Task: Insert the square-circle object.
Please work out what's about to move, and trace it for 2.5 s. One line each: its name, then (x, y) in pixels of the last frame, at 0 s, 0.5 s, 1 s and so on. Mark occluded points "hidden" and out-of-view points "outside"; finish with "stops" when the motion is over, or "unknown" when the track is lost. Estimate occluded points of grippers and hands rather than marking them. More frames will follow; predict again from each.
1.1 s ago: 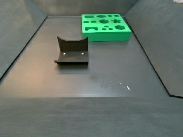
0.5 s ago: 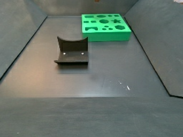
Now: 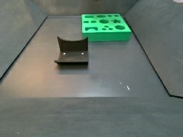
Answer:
brown square-circle peg: (96, 0) (95, 0) (98, 1) (105, 2) (112, 4) (115, 6)

